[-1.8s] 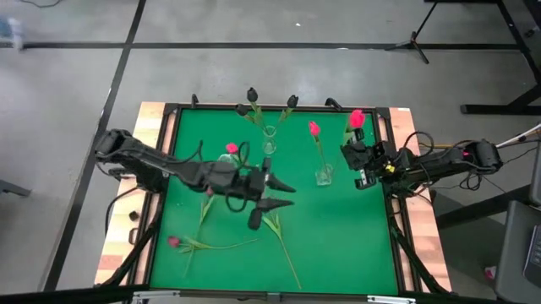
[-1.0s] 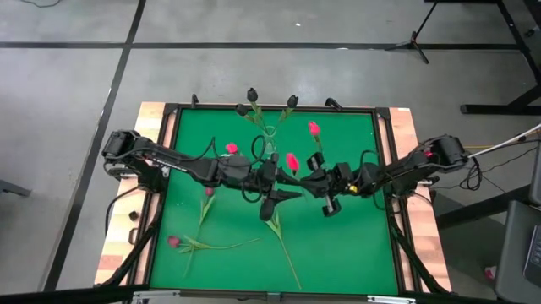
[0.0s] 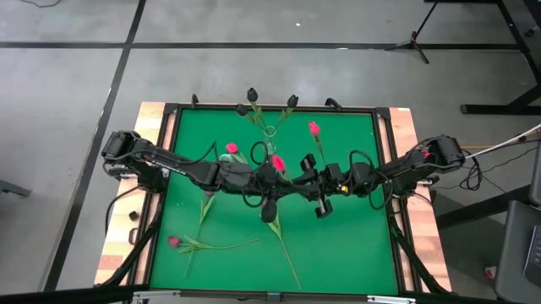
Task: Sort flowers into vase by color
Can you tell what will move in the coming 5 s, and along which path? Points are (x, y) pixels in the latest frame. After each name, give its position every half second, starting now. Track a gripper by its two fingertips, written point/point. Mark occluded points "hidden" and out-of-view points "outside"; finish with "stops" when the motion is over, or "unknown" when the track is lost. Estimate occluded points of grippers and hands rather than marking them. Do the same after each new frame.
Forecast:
bright pink tulip: (285, 175) (287, 178) (289, 181) (289, 179) (290, 177) (303, 162) (339, 145) (352, 141) (358, 140) (344, 139) (335, 151)
robot's left gripper: (299, 188)/(299, 189) (294, 191)/(294, 191) (291, 192)/(291, 192) (289, 192)/(289, 193) (288, 192)/(288, 192) (279, 192)/(280, 198) (267, 195)/(268, 205) (255, 193)/(255, 204) (247, 191)/(246, 202) (244, 188)/(243, 199) (244, 184)/(243, 195)
robot's right gripper: (290, 189)/(289, 184) (291, 190)/(290, 177) (291, 190)/(290, 178) (282, 191)/(283, 178) (283, 185)/(283, 185) (292, 173)/(292, 172) (331, 152)/(331, 152) (344, 149)/(344, 149) (342, 149)/(342, 149) (332, 150)/(332, 150) (327, 159)/(329, 155)

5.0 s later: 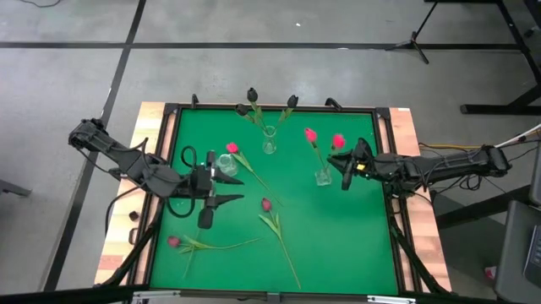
bright pink tulip: (335, 151) (321, 165) stops
robot's left gripper: (244, 184)/(243, 195) (237, 181)/(239, 191) (232, 191)/(232, 202) (230, 196)/(230, 207) (224, 190)/(225, 202) (221, 196)/(222, 208) stops
robot's right gripper: (327, 159)/(329, 155) (327, 163)/(331, 153) (338, 167)/(337, 157) (345, 229)/(335, 217) (296, 228)/(299, 214) (271, 207)/(277, 197) (267, 197)/(274, 189) (258, 192)/(265, 185) (256, 187)/(264, 180) (254, 179)/(261, 172) (257, 179)/(262, 174)

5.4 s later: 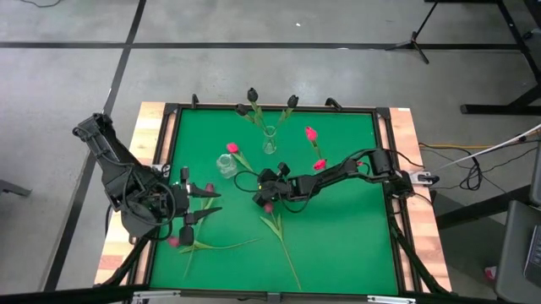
bright pink tulip: (251, 171) (251, 167) (246, 144) (257, 140) (277, 146) (312, 168) (291, 181) (283, 185) (284, 192) (282, 192) (280, 194)
robot's left gripper: (220, 197)/(221, 208) (220, 197)/(221, 208) (217, 198)/(218, 209) (224, 194)/(227, 205) (239, 202)/(241, 213) (266, 210)/(263, 222) (292, 203)/(290, 214) stops
robot's right gripper: (259, 179)/(260, 178) (260, 174)/(260, 174) (258, 157)/(258, 157) (267, 146)/(267, 146) (310, 162)/(310, 162) (325, 184)/(325, 184) (307, 201)/(307, 201) (300, 208)/(300, 208) (302, 208)/(302, 208) (299, 209)/(299, 209) (297, 208)/(297, 208)

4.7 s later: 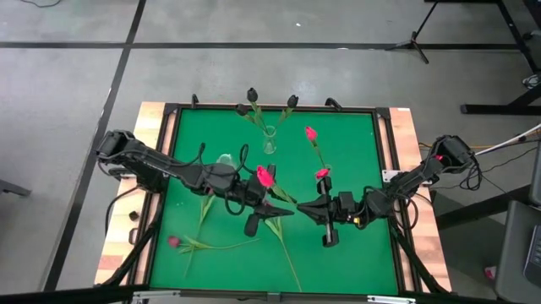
bright pink tulip: (281, 192) (280, 194) (280, 193) (282, 192) (284, 190) (286, 188) (292, 175) (299, 157) (301, 151) (303, 149) (307, 150)
robot's left gripper: (295, 204)/(292, 214) (294, 207)/(293, 210) (294, 208)/(294, 209) (294, 209)/(294, 209) (293, 209)/(293, 210) (290, 201)/(290, 201) (299, 173)/(299, 174) (309, 160)/(309, 161) (313, 161)/(313, 161) stops
robot's right gripper: (298, 208)/(298, 208) (297, 209)/(297, 209) (296, 212)/(296, 210) (294, 213)/(294, 208) (298, 210)/(298, 202) (310, 205)/(310, 196) (359, 195)/(358, 184) (361, 208)/(360, 197) stops

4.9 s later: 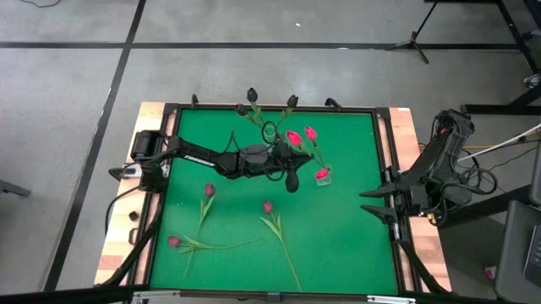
bright pink tulip: (306, 150) (309, 148) (311, 148) (312, 153) (312, 163) (311, 170) (310, 175) (311, 174) (312, 172) (314, 169) (317, 166)
robot's left gripper: (313, 157)/(313, 157) (315, 157)/(316, 157) (316, 155)/(316, 156) (317, 158)/(317, 159) (316, 156)/(319, 164) (308, 163)/(311, 171) (304, 156)/(307, 165) (306, 153)/(309, 162) (308, 151)/(311, 159) (306, 154)/(309, 162) (303, 156)/(306, 164)
robot's right gripper: (362, 207)/(361, 197) (361, 208)/(360, 197) (359, 211)/(358, 200) (359, 211)/(357, 201) (358, 212)/(357, 202) (357, 213)/(355, 202) (341, 193)/(342, 184) (302, 204)/(304, 194) (287, 193)/(291, 184) (298, 176)/(304, 168) (311, 163)/(318, 157)

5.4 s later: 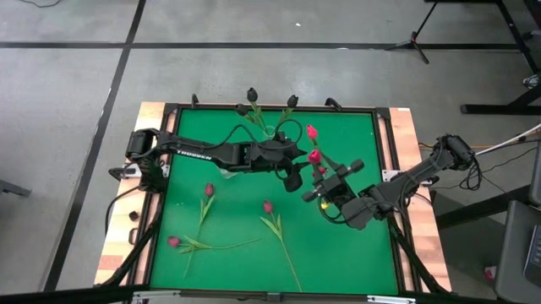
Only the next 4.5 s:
robot's left gripper: (306, 154)/(309, 163) (300, 159)/(303, 168) (298, 163)/(300, 173) (265, 188)/(263, 199) (232, 207)/(234, 217) (212, 210)/(217, 215) (198, 209)/(204, 214) (199, 212)/(206, 217) (205, 213)/(208, 215) (207, 214)/(207, 214)
robot's right gripper: (313, 158)/(321, 152) (322, 146)/(330, 141) (332, 144)/(339, 139) (359, 149)/(364, 143) (356, 159)/(360, 154) (354, 164)/(358, 158) (353, 165)/(357, 159) (353, 166)/(357, 160) stops

